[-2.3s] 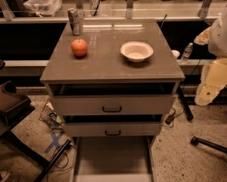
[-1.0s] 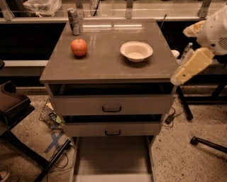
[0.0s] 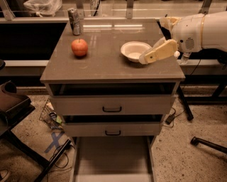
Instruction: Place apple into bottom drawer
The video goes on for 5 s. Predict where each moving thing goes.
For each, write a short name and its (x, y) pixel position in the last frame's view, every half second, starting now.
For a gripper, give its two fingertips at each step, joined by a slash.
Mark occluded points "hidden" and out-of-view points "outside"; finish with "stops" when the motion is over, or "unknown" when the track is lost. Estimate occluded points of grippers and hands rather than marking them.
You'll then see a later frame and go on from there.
red apple: (79, 48) (79, 48) (79, 48) (79, 48) (79, 48) (79, 48) (79, 48) (79, 48) (75, 49) (73, 49) (73, 49)
robot gripper: (142, 60)/(161, 21) (134, 57)/(155, 21) (118, 52)/(139, 17) (102, 49)/(125, 16) (92, 51)/(112, 20) (82, 56)/(101, 27) (74, 59)/(92, 33) (69, 60)/(82, 39) (66, 54)/(73, 43) (65, 53)/(72, 44) (65, 53)/(71, 44)

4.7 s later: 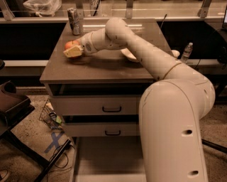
red apple: (73, 49) (72, 49) (73, 50) (79, 46) (86, 47) (98, 63) (121, 90) (121, 92) (123, 103) (126, 119) (131, 135)
robot gripper: (65, 53)/(71, 44) (64, 53)/(71, 44) (65, 54)/(71, 44) (70, 50)/(77, 40) (74, 52)/(84, 39) (85, 69)/(98, 54) (108, 95)/(124, 81) (109, 98)/(125, 83) (112, 109)/(125, 95) (116, 125)/(127, 111) (122, 142)/(130, 127)

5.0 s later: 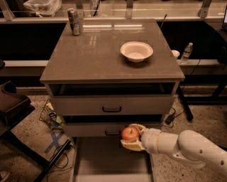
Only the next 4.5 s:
red apple: (131, 135) (128, 136) (122, 143) (117, 151) (115, 155) (114, 156) (113, 159) (111, 162) (110, 163) (110, 164)
robot gripper: (122, 142)/(130, 127) (120, 143)/(128, 127) (114, 150)/(121, 135) (110, 159)/(116, 144) (109, 161)/(114, 147) (108, 163)/(113, 149) (107, 166)/(112, 152) (107, 169)/(110, 155) (106, 170)/(110, 156) (106, 171)/(109, 157)

